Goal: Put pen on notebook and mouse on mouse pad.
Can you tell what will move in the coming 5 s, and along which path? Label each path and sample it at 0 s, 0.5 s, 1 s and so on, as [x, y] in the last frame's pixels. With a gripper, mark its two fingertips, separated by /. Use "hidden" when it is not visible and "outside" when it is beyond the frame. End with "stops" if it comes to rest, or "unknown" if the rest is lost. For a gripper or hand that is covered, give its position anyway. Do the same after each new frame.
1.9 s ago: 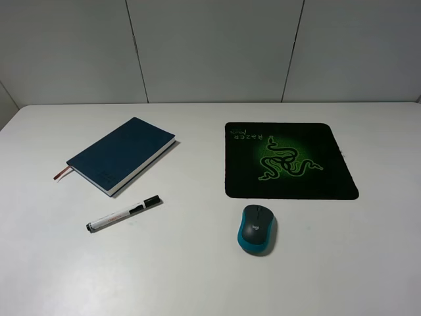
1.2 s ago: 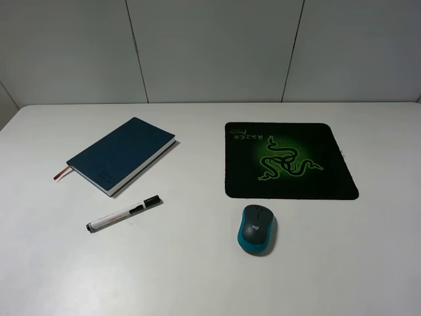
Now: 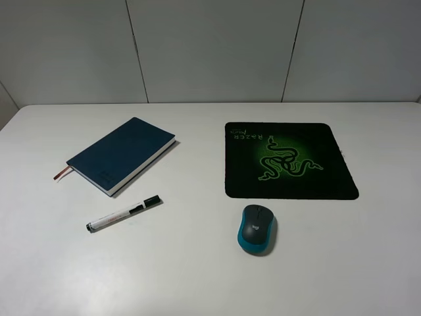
white marker pen with black cap: [124, 213] [124, 213] [124, 213] [124, 213] [124, 213] [124, 213] [124, 213] [124, 213] [124, 214] [125, 218] [123, 199]
left gripper: outside [38, 196]/[13, 165] [94, 221]/[78, 189] [116, 228]/[101, 198] [126, 230]/[112, 201] [136, 234]/[121, 205] [142, 235]/[125, 206] [142, 232]/[128, 209] [140, 225]/[132, 213] [140, 224]/[133, 213] [136, 202]/[130, 192]

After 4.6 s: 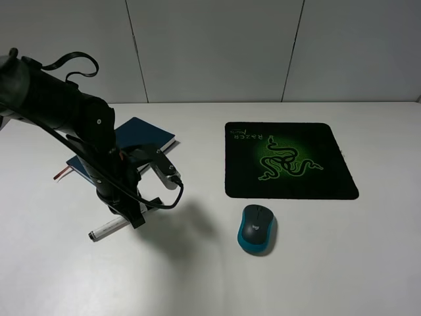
white marker pen with black cap: [126, 219] [122, 191] [117, 164] [107, 140] [101, 133] [111, 143] [117, 153] stops
left gripper: [139, 224]/[133, 213] [134, 194]/[129, 184] [129, 164]/[124, 155] [117, 139]/[113, 131] [110, 132]/[105, 125] [120, 142]/[115, 136] [125, 153]/[120, 147] [129, 154]/[124, 147] [134, 156]/[115, 144] [136, 156]/[109, 142] [120, 140]/[94, 123]

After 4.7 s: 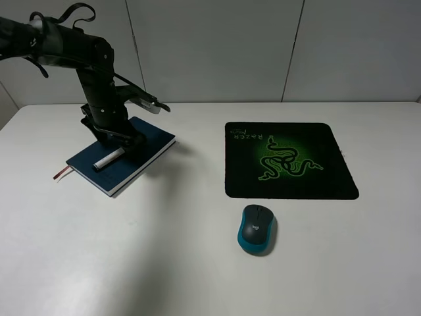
left gripper: [136, 156]/[109, 142] [108, 127]/[82, 109] [80, 98]/[55, 77] [52, 69]/[27, 45] outside outside outside outside outside outside outside

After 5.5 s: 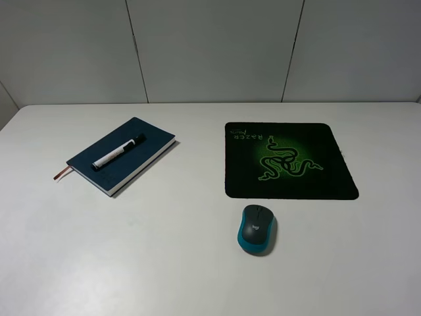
teal and gray computer mouse: [256, 229] [256, 229] [256, 229] [256, 229] [256, 229] [256, 229] [256, 229] [257, 229] [260, 229] [262, 226] [271, 214]
right gripper: outside outside [314, 211]/[380, 205] [270, 230]/[335, 222] [249, 229]/[310, 223] [238, 230]/[295, 226] [235, 233]/[289, 230] [234, 235]/[283, 233] [243, 236]/[278, 234] [246, 235]/[278, 232] [252, 222]/[287, 220]

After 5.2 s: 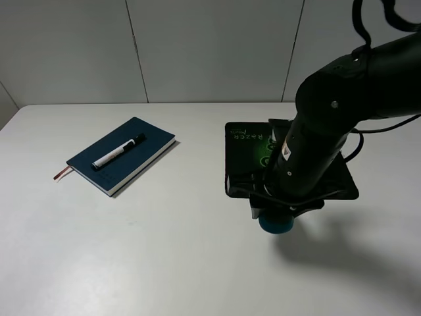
teal and gray computer mouse: [274, 209] [289, 169] [304, 133] [287, 127] [280, 139] [277, 147] [278, 151] stops
right gripper: [255, 217]/[291, 215] [268, 178]/[307, 173] [290, 141]/[321, 134] [274, 135]/[301, 128] [268, 147]/[293, 139] [265, 156]/[290, 146] [259, 160]/[299, 146] [262, 159]/[308, 142] [275, 150]/[319, 133] [293, 140]/[343, 126] [351, 171]/[390, 162]

